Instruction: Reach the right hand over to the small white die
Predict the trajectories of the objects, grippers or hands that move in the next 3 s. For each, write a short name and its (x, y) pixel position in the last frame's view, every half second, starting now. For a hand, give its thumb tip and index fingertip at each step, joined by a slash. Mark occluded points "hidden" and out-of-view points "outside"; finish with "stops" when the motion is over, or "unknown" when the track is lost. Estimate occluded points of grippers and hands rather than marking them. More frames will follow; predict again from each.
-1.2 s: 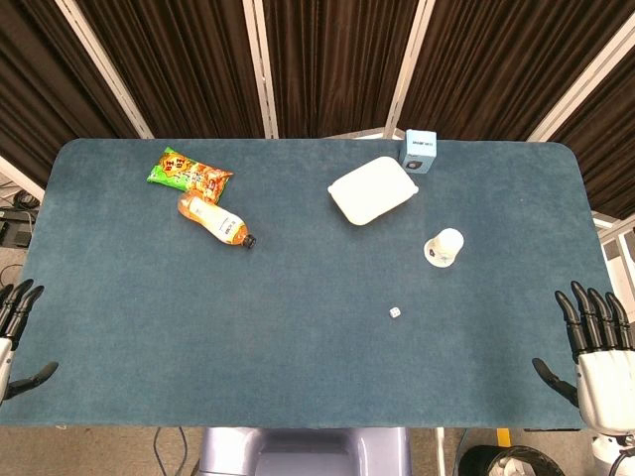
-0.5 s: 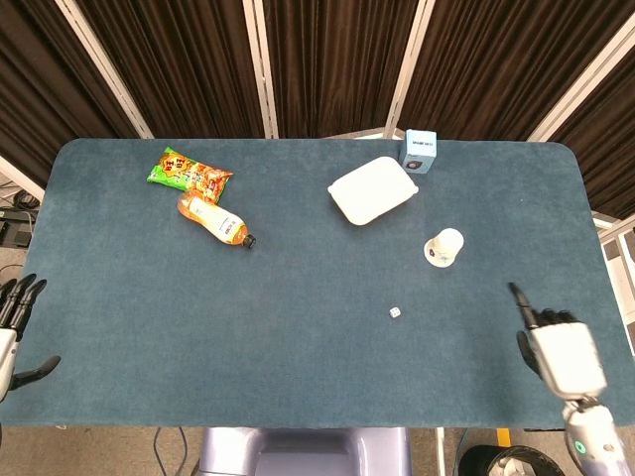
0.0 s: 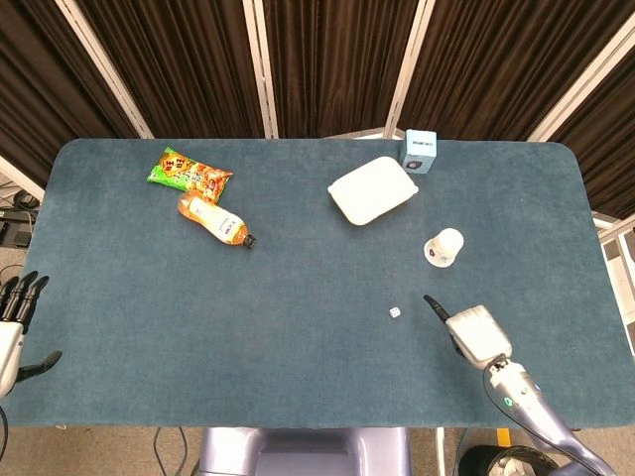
right robot hand: (453, 335)/(426, 297) (434, 338)/(406, 304) (419, 341)/(393, 311) (418, 341)/(393, 312) (419, 348)/(394, 318) (427, 350)/(402, 319) (438, 344)/(414, 309)

